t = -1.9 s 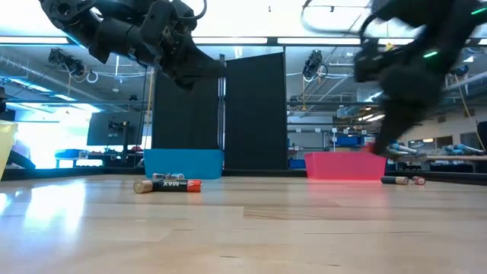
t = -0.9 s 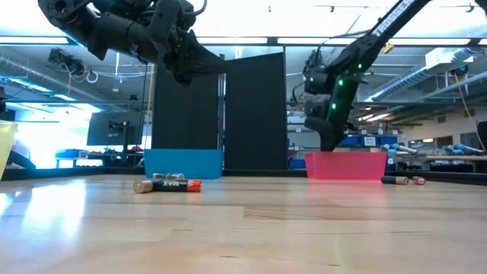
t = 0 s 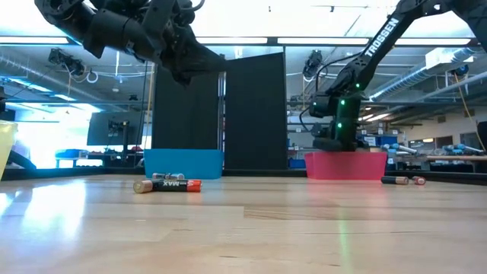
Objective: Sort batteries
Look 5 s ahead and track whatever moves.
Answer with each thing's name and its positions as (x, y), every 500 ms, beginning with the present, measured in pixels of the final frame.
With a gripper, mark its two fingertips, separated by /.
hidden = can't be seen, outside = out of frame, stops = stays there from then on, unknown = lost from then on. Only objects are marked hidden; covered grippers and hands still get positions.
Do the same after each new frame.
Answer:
silver battery: (176, 177) (176, 177) (176, 177) (176, 177) (176, 177) (177, 175) (185, 169) (190, 165) hidden hidden hidden
dark grey battery: (159, 177) (159, 177) (159, 177) (159, 177) (159, 177) (155, 176) (145, 176) (139, 176) stops
robot's left gripper: (229, 66)/(229, 65) (219, 91)/(219, 91) (182, 111)/(182, 111) (174, 154)/(173, 154) (180, 168)/(171, 172) (178, 181)/(168, 185) (174, 182)/(172, 184) (210, 149)/(209, 148) (208, 122)/(209, 122) (199, 159)/(200, 159) (199, 168)/(200, 168)
robot's right gripper: (335, 175)/(339, 175) (327, 139)/(333, 139) (313, 107)/(313, 107) (306, 107)/(307, 107) (305, 104)/(306, 104) (305, 103)/(305, 103) (305, 102)/(305, 102) (307, 108)/(307, 108) (310, 113)/(310, 114) stops

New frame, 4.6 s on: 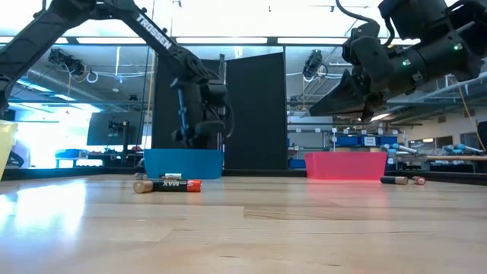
robot's left gripper: (199, 163)/(200, 163) (198, 168)/(201, 168) (204, 161)/(208, 161) (219, 119)/(222, 119) (214, 108)/(215, 107) (209, 93)/(209, 91) stops
robot's right gripper: (310, 113)/(310, 114) (310, 113)/(310, 114) (310, 114)/(311, 114) (313, 118)/(313, 119) (313, 119)/(313, 119) (328, 136)/(328, 138) (372, 133)/(371, 134) outside outside outside outside

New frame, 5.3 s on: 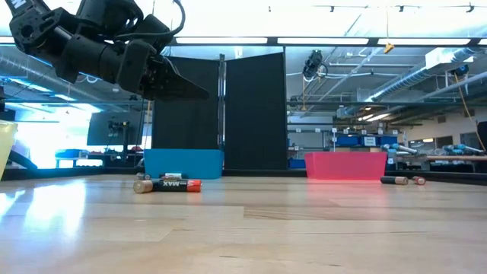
robot's left gripper: (209, 95)/(208, 95) (209, 95)/(208, 95) (208, 97)/(208, 97) (208, 98)/(207, 97) (208, 97)/(208, 97) (207, 101)/(207, 100) (207, 102)/(206, 102) (207, 101)/(207, 101) (207, 102)/(206, 102) stops

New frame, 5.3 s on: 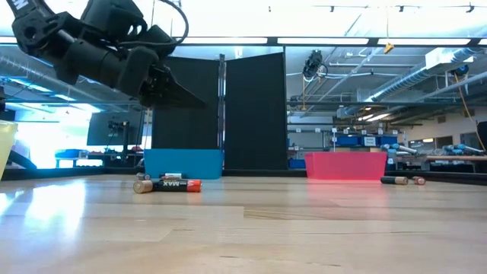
silver battery: hidden hidden (271, 53) (257, 44) (256, 39) (256, 38) (233, 53) (210, 97) (189, 147) hidden hidden
robot's left gripper: (206, 106)/(206, 105) (214, 78)/(214, 78) (224, 58)/(224, 56) (250, 53)/(249, 42) (260, 46)/(259, 36) (259, 40)/(259, 37) (239, 50)/(239, 47) (183, 97)/(184, 96) (184, 149)/(185, 150) (188, 169)/(189, 170) (190, 160)/(194, 161)
robot's right gripper: outside (381, 109)/(383, 111) (270, 42)/(270, 46) (254, 30)/(254, 34) (255, 28)/(254, 32) (255, 26)/(254, 31) (256, 24)/(257, 35) (260, 44)/(262, 49) (263, 65)/(264, 65) (264, 69)/(265, 70) (265, 71)/(265, 72)

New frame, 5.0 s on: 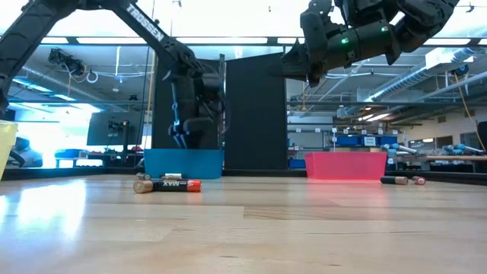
black and copper battery: (394, 180) (394, 180) (394, 180) (394, 180) (394, 180) (394, 180) (393, 180) (386, 180) (304, 133) (271, 51) (270, 29)
robot's left gripper: (190, 160)/(194, 161) (215, 112)/(219, 110) (226, 86)/(228, 81) (226, 82)/(226, 76) (229, 75)/(229, 69) (226, 82)/(226, 76) (225, 83)/(225, 77) (224, 84)/(224, 78) (222, 52)/(220, 41) (236, 37)/(233, 24) (264, 34)/(263, 20)
robot's right gripper: (265, 71)/(265, 72) (269, 82)/(269, 83) (323, 127)/(323, 129) (425, 154)/(424, 156) (406, 145)/(413, 143) (377, 154)/(385, 153) (382, 180)/(390, 178) (381, 186)/(384, 185) (291, 141)/(293, 142) (267, 37)/(267, 41) (267, 21)/(267, 26)

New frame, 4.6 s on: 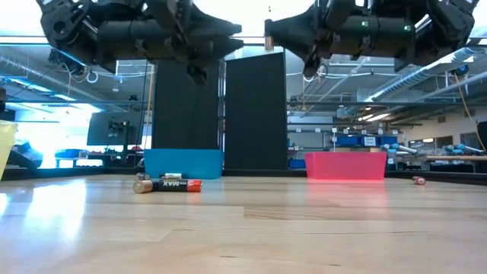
black and copper battery: (269, 35) (271, 27) (272, 24) (272, 13) (273, 13) (273, 14) (266, 14) (237, 17) hidden hidden hidden
robot's left gripper: (243, 40)/(241, 27) (268, 34)/(266, 21) (269, 37)/(268, 23) (269, 48)/(268, 35) (274, 27)/(271, 12) (289, 24)/(286, 12) (286, 23)/(285, 17) (227, 37)/(225, 32) (53, 72)/(46, 66) outside outside
robot's right gripper: (266, 30)/(266, 34) (268, 21)/(267, 25) (269, 16)/(268, 21) (271, 5)/(270, 11) (271, 6)/(270, 11) (271, 6)/(270, 11) (271, 7)/(269, 18) (274, 17)/(276, 30) (277, 51)/(277, 52) (278, 60)/(279, 61) (279, 63)/(279, 64)

